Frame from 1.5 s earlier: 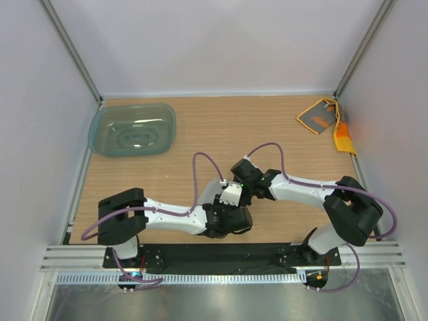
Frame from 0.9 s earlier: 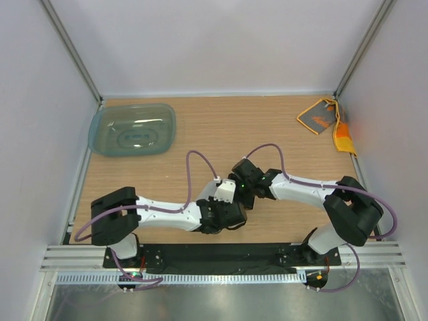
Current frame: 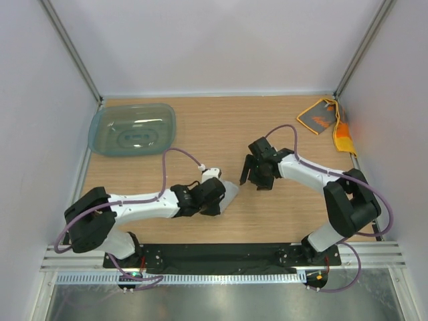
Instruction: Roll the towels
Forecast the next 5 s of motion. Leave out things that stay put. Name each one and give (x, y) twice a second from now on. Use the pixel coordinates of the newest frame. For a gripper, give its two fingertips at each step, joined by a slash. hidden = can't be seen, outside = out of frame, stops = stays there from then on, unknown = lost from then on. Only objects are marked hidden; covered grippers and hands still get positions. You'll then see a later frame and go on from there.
light gray rolled towel: (223, 197) (221, 194) (219, 191) (217, 188) (213, 187) (210, 185) (213, 189) (219, 193) (223, 195) stops
robot's left gripper: (218, 209)/(218, 209) (222, 203)/(222, 203) (221, 201)/(221, 201) (215, 195)/(215, 195) (210, 192)/(210, 192) (208, 194)/(208, 193) (208, 200)/(208, 196) (211, 201)/(213, 198) (212, 200)/(217, 198) (213, 204)/(216, 204) (216, 204)/(216, 204)
robot's right gripper: (242, 183)/(257, 188) (240, 180)/(254, 185) (231, 187)/(243, 192) (224, 189)/(234, 192) (213, 186)/(221, 188) (211, 188)/(213, 189) (217, 195)/(218, 196) (224, 198)/(226, 199) (227, 200)/(230, 201) (226, 200)/(228, 201) (219, 199)/(235, 201)

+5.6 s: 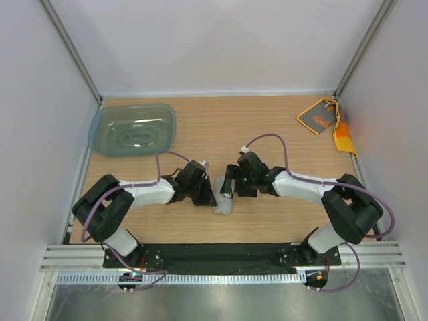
light gray rolled towel: (224, 195) (225, 197) (227, 188) (226, 178) (221, 175) (214, 171) (206, 167) (202, 165) (198, 168) (181, 150) (155, 115)
robot's left gripper: (216, 205)/(216, 205) (217, 206)/(217, 206) (214, 192)/(221, 191) (218, 183)/(225, 182) (215, 181)/(222, 182) (207, 175)/(215, 177) (193, 170)/(205, 175) (197, 168)/(205, 171) (198, 175)/(201, 176) (185, 170)/(188, 170) (155, 120)/(156, 118)
robot's right gripper: (221, 192)/(238, 194) (220, 192)/(225, 193) (225, 187)/(230, 189) (224, 168)/(228, 169) (214, 167)/(216, 169) (211, 163)/(212, 166) (202, 160)/(202, 164) (199, 156)/(197, 161) (198, 161)/(200, 167) (222, 159)/(235, 167) (229, 169)/(244, 177)

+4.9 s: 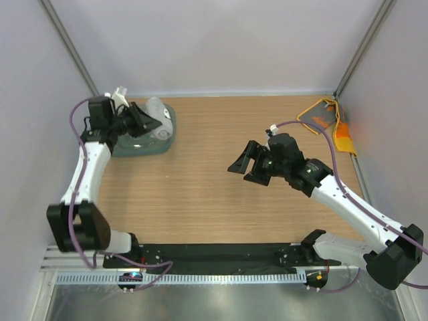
light gray rolled towel: (159, 119) (157, 124) (163, 131) (165, 133) (165, 134) (164, 134) stops
robot's left gripper: (159, 125)/(161, 123) (158, 126)/(159, 124) (164, 138)/(165, 137) (165, 140)/(168, 137) (162, 144)/(168, 137) (158, 144)/(165, 136) (157, 140)/(165, 129) (151, 142)/(161, 130) (149, 129)/(160, 120) (163, 130)/(169, 128) (169, 137)/(172, 136)
robot's right gripper: (229, 169)/(244, 177) (228, 172)/(243, 179) (228, 174)/(242, 181) (228, 175)/(242, 181) (229, 177)/(244, 183) (230, 176)/(245, 182) (230, 176)/(245, 182) (231, 176)/(246, 183) (233, 175)/(249, 181) (235, 169)/(252, 175) (236, 172)/(253, 177)

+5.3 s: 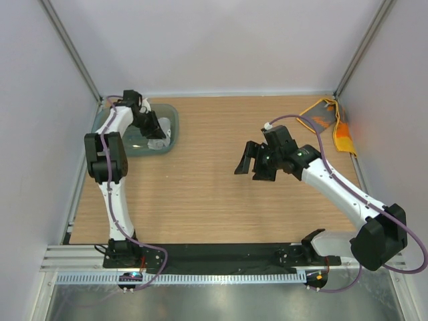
gray and orange giraffe towel: (329, 123) (329, 123) (329, 123) (329, 123) (329, 123) (329, 123) (316, 134) (255, 176) (245, 186) stops
robot's left gripper: (163, 138)/(166, 137) (163, 138)/(167, 135) (159, 134)/(168, 126) (159, 141)/(168, 134) (154, 166)/(166, 161) (153, 167)/(165, 162) (151, 167)/(163, 162) (149, 167)/(162, 162) (166, 190)/(178, 187) (186, 205)/(195, 202) (195, 205)/(200, 204)
robot's right gripper: (236, 172)/(253, 178) (237, 173)/(254, 178) (245, 157)/(265, 160) (271, 124)/(290, 130) (296, 120)/(312, 126) (307, 125)/(320, 130) (297, 136)/(297, 136) (213, 180)/(231, 183) (238, 158)/(259, 161) (251, 171)/(271, 174) (255, 171)/(274, 175)

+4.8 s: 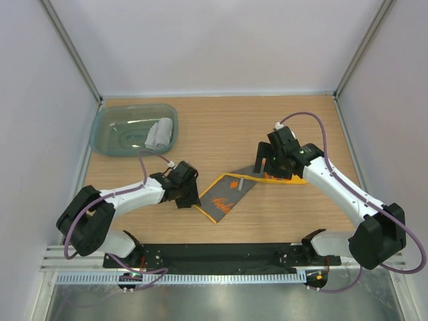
gray and orange giraffe towel: (244, 187) (244, 186) (227, 185) (220, 185) (221, 181) (222, 175) (226, 166) (227, 165) (226, 164) (224, 164) (224, 175)
robot's left gripper: (192, 206)/(200, 203) (197, 202)/(197, 202) (174, 183)/(174, 183) (168, 192)/(168, 192) (168, 192)/(168, 192) (166, 190)/(167, 190) (166, 190)/(167, 190) (168, 190)/(168, 190) (168, 190)/(168, 190) (168, 190)/(168, 190) (164, 188)/(164, 188)
robot's right gripper: (255, 171)/(274, 175) (257, 171)/(277, 175) (275, 178)/(292, 186) (269, 189)/(276, 193) (270, 188)/(270, 188) (258, 143)/(258, 143) (266, 132)/(277, 140) (283, 153)/(295, 160) (271, 176)/(280, 181) (271, 177)/(271, 177) (270, 158)/(270, 158)

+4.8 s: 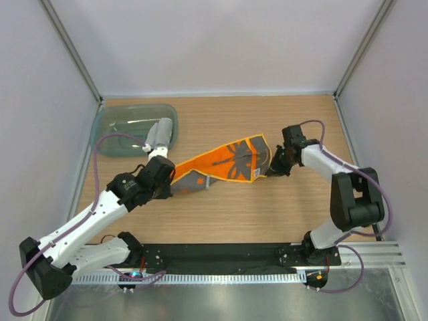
gray and orange giraffe towel: (223, 165) (225, 187) (231, 201) (231, 194) (231, 189) (235, 183) stops
robot's left gripper: (167, 189)/(167, 189) (162, 186)/(162, 186) (162, 174)/(162, 174) (167, 172)/(167, 172) (165, 163)/(165, 163) (157, 165)/(171, 166) (161, 181)/(174, 179) (167, 208)/(173, 206) (170, 210)/(175, 207) (167, 209)/(175, 204) (166, 216)/(173, 211)
robot's right gripper: (267, 174)/(267, 174) (286, 161)/(286, 161) (298, 155)/(298, 155) (278, 160)/(278, 160) (285, 154)/(285, 154) (283, 149)/(294, 156) (290, 130)/(305, 140) (295, 155)/(310, 167) (295, 161)/(310, 172) (294, 162)/(310, 173) (293, 165)/(309, 176)

